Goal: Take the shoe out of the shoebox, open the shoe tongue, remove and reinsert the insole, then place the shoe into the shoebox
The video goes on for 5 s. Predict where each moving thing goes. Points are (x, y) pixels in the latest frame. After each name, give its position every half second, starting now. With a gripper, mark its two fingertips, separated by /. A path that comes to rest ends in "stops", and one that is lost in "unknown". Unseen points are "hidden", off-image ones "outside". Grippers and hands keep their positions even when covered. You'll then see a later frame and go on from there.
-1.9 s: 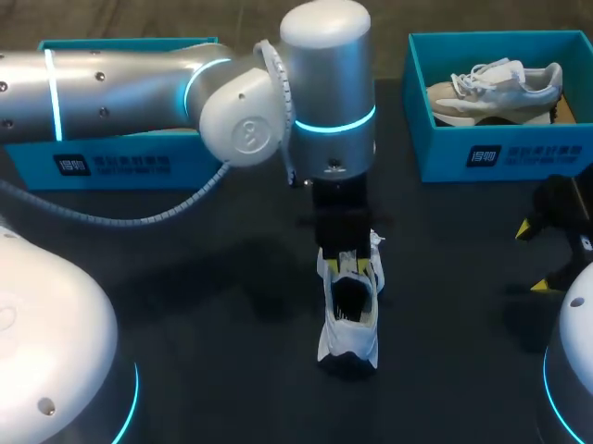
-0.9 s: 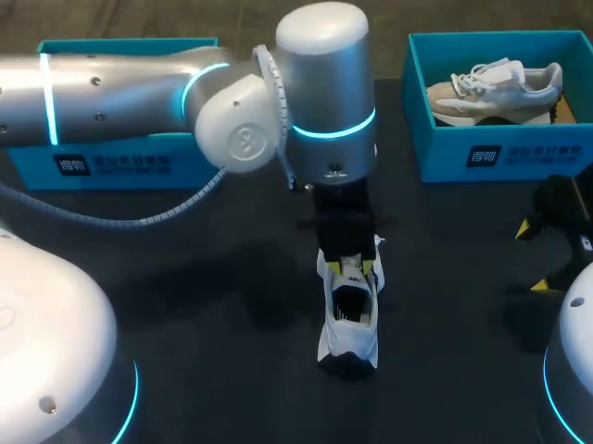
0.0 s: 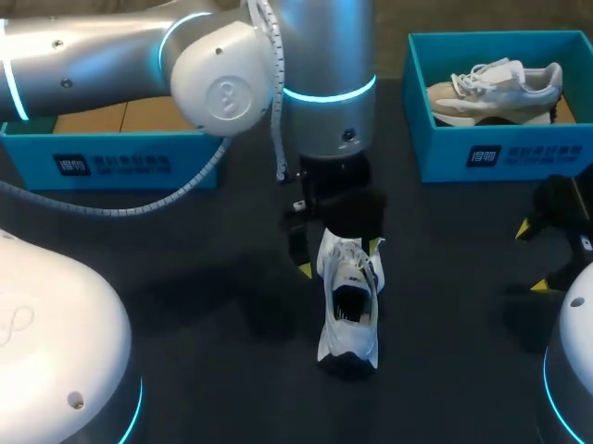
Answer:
white sneaker with black logo: (350, 292) (350, 292) (350, 292) (350, 292) (350, 292) (350, 292) (350, 292) (350, 291) (346, 274) (334, 236) (322, 198)
robot's left gripper: (362, 254)/(310, 274) (365, 273)/(322, 305) (352, 294)/(334, 339) (344, 309)/(341, 358) (348, 313)/(345, 362) (347, 322)/(345, 370) (351, 329)/(349, 377) (351, 339)/(351, 375) (349, 351)/(350, 360) (343, 335)/(343, 344) (321, 286)/(320, 295)

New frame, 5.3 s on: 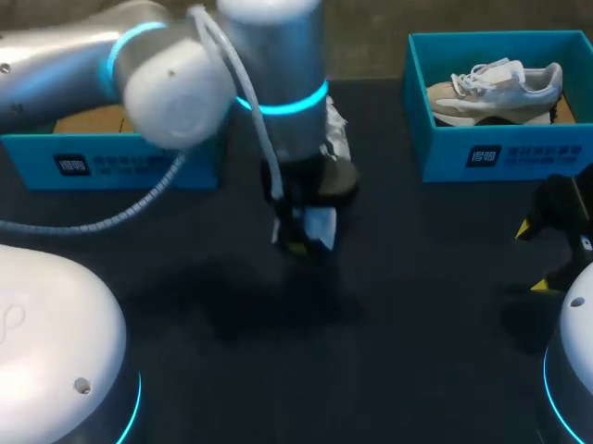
white sneaker with black logo: (315, 176) (249, 107) (216, 86) (182, 64) (137, 37) (97, 26) (80, 21) (73, 19) (79, 29) (83, 39) (86, 49)
robot's left gripper: (301, 241)/(299, 249) (229, 171)/(226, 178) (158, 116)/(155, 123) (156, 116)/(153, 122) (113, 85)/(109, 92) (70, 63)/(67, 69) (60, 50)/(57, 56) (43, 50)/(38, 56) (28, 56)/(20, 60) (22, 58)/(13, 62) (6, 59)/outside

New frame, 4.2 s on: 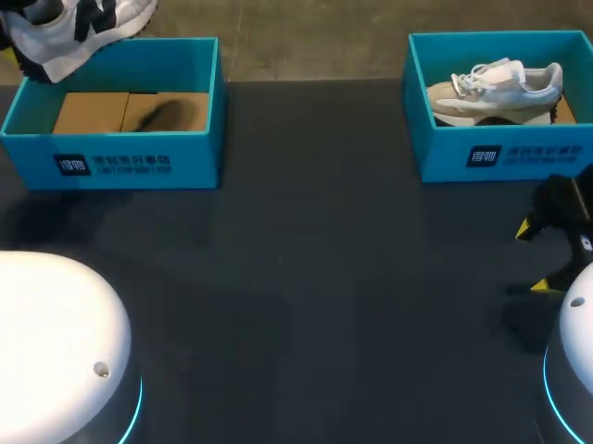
white sneaker with black logo: (82, 32) (85, 43) (88, 53) (89, 62) (90, 61) (105, 76) (110, 91) (114, 100) (119, 108) (121, 113) (123, 118)
robot's left gripper: (23, 57)/(14, 61) (19, 55)/(10, 59) (6, 63)/outside (4, 67)/outside (8, 66)/outside (31, 76)/(23, 75) (37, 95)/(29, 94) (38, 97)/(29, 95) (46, 106)/(38, 105) (49, 113)/(41, 112) (52, 120)/(44, 119)

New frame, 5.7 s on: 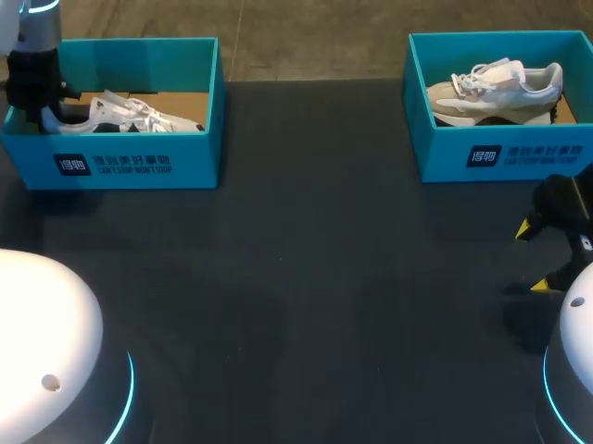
robot's left gripper: (51, 133)/(43, 132) (55, 140)/(47, 139) (56, 142)/(48, 141) (57, 141)/(50, 140) (59, 147)/(51, 146) (63, 145)/(44, 144) (70, 131)/(39, 131) (73, 112)/(30, 112) (66, 107)/(22, 108) (53, 91)/(6, 93) (43, 87)/outside

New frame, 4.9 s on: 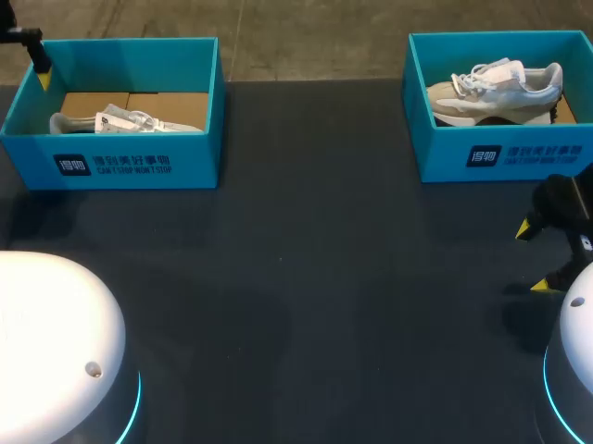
robot's right gripper: (536, 288)/(522, 242) (545, 256)/(543, 213) (538, 203)/(554, 172) (535, 194)/(558, 166) (546, 150)/(588, 136) (554, 116)/outside (553, 92)/outside (547, 74)/outside (541, 69)/(591, 60) (533, 61)/(581, 52) (529, 60)/(574, 51)

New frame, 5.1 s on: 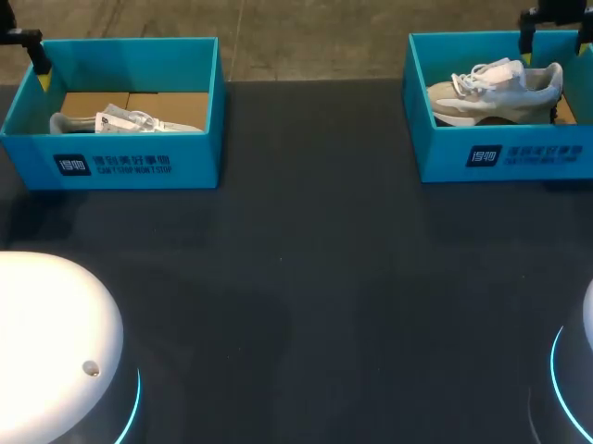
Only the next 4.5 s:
white and beige sneaker: (497, 95) (497, 95) (497, 95) (497, 95) (497, 95) (497, 95) (496, 95) (494, 95) (493, 92) (499, 76)
robot's right gripper: (530, 61)/(575, 53) (535, 69)/(578, 60) (535, 74)/(571, 67) (536, 81)/(574, 74) (540, 90)/(575, 82) (536, 94)/(569, 87) (536, 98)/(569, 92) (542, 100)/(559, 98) (548, 99)/(556, 98) (559, 81)/(566, 80)

